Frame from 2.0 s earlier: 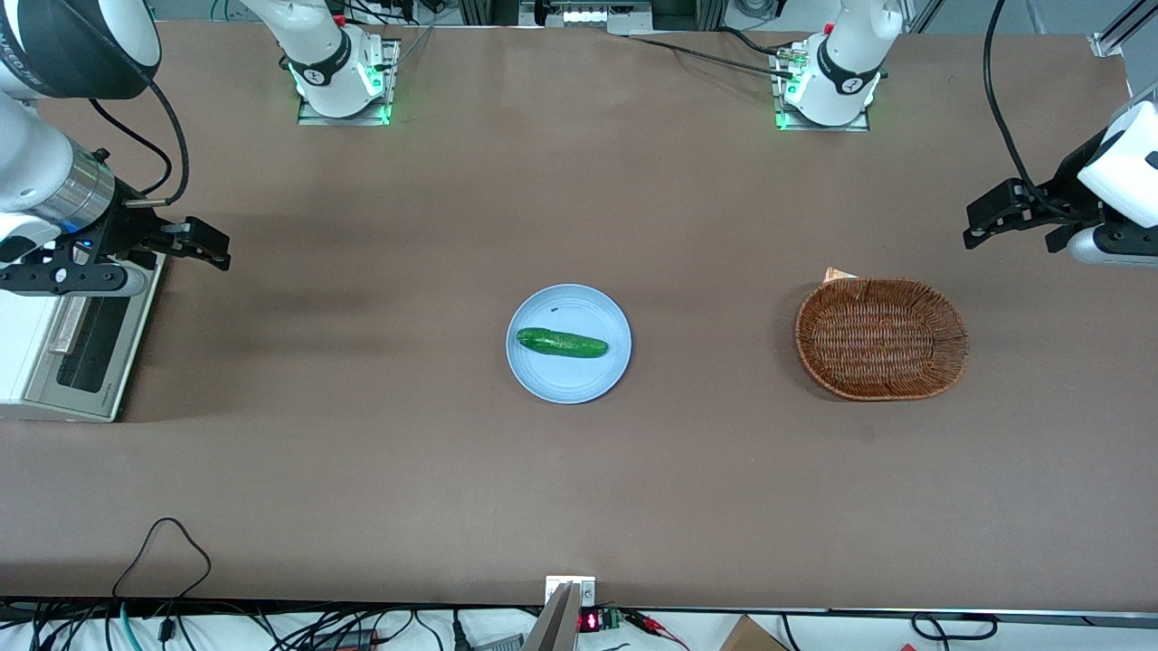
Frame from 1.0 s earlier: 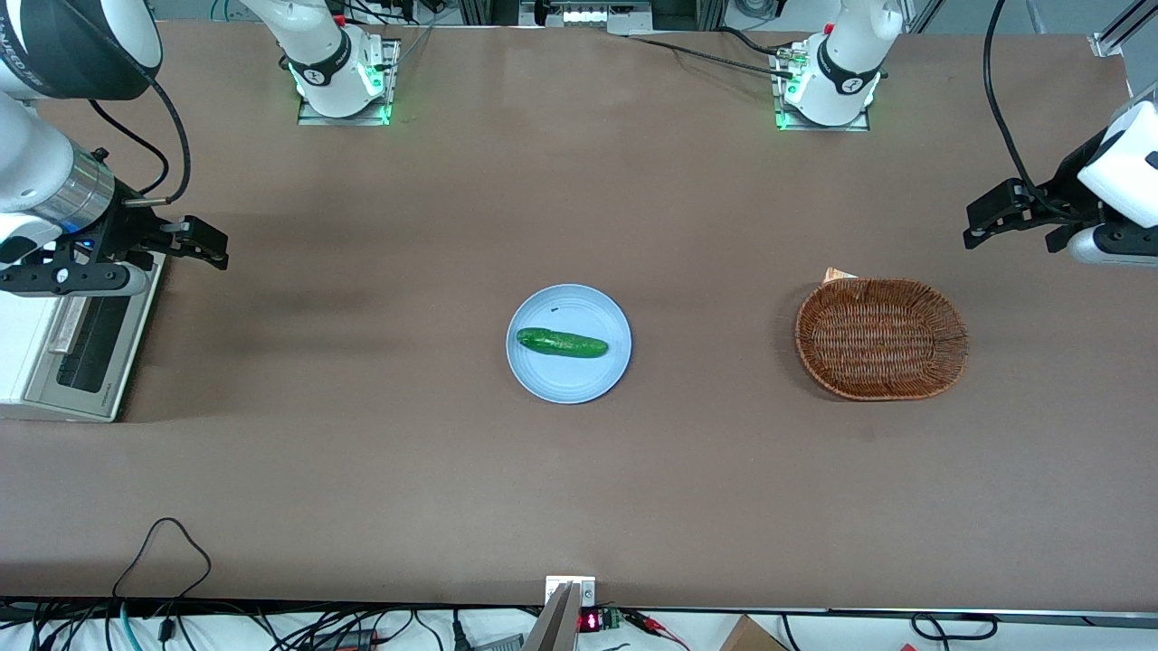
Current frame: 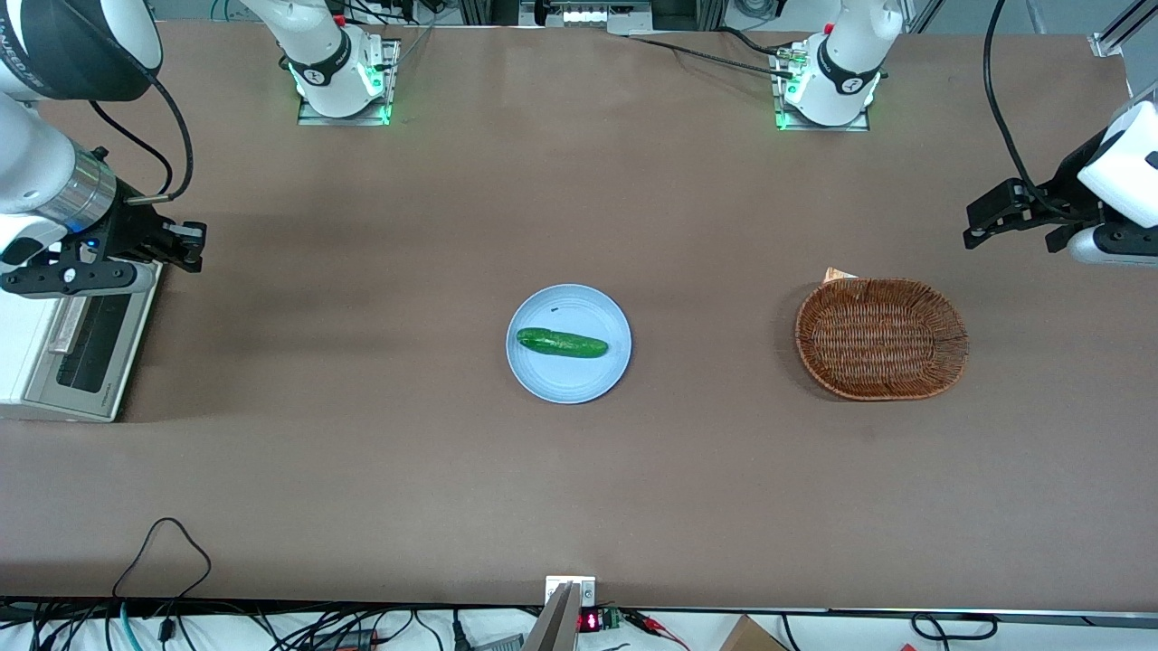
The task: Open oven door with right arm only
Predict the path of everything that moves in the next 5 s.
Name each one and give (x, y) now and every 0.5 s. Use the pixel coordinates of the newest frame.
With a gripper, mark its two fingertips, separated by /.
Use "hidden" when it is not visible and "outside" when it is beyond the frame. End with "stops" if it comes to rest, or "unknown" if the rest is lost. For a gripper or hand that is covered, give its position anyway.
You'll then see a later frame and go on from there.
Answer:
toaster oven door: (96, 340) (96, 340) (96, 340) (96, 340) (96, 340) (96, 340) (98, 339) (99, 338) (113, 338) (131, 337) (150, 336)
left gripper: (197, 269)/(203, 248) (187, 272)/(194, 253) (159, 291)/(168, 276) (128, 308)/(134, 293) (96, 325)/(101, 311) (76, 337)/(80, 322) (78, 337)/(82, 323) (79, 338)/(83, 323) (103, 339)/(107, 324) (136, 339)/(140, 325) (169, 340)/(173, 325)

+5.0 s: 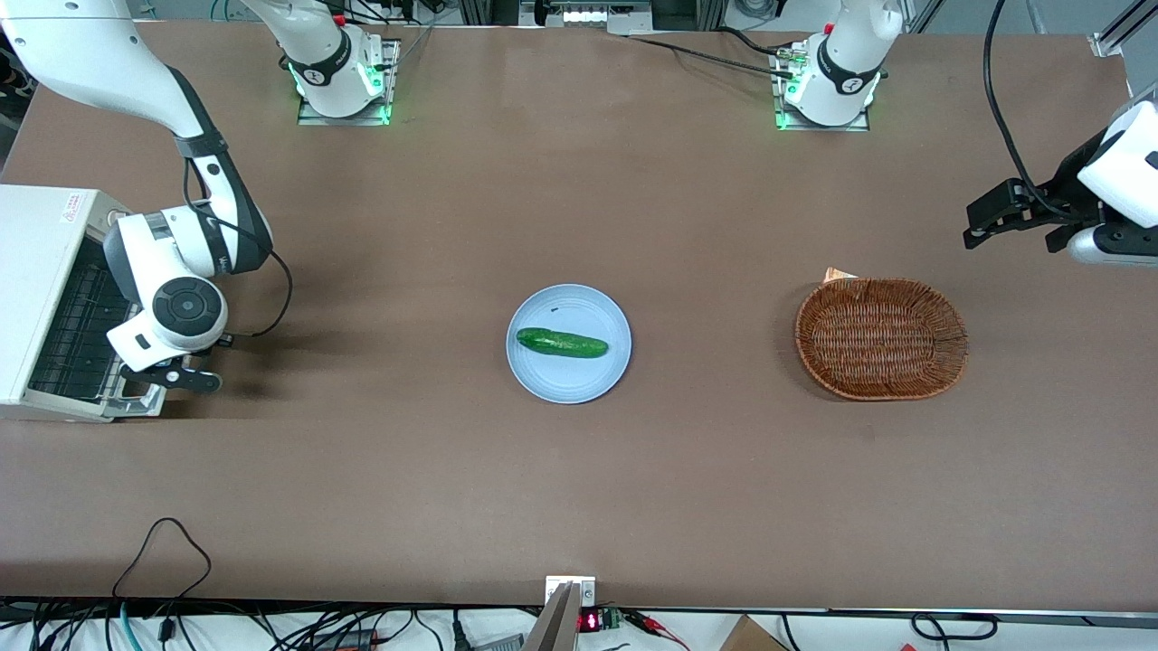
toaster oven door: (150, 336) (168, 342) stops
left gripper: (170, 340)/(174, 325) (199, 347)/(202, 333) (209, 351)/(213, 336) (210, 351)/(214, 336) (221, 335)/(226, 319) (233, 318)/(239, 301) (238, 299)/(245, 281) (216, 273)/(222, 252) (217, 265)/(222, 246) (227, 264)/(231, 248) (233, 264)/(236, 250)

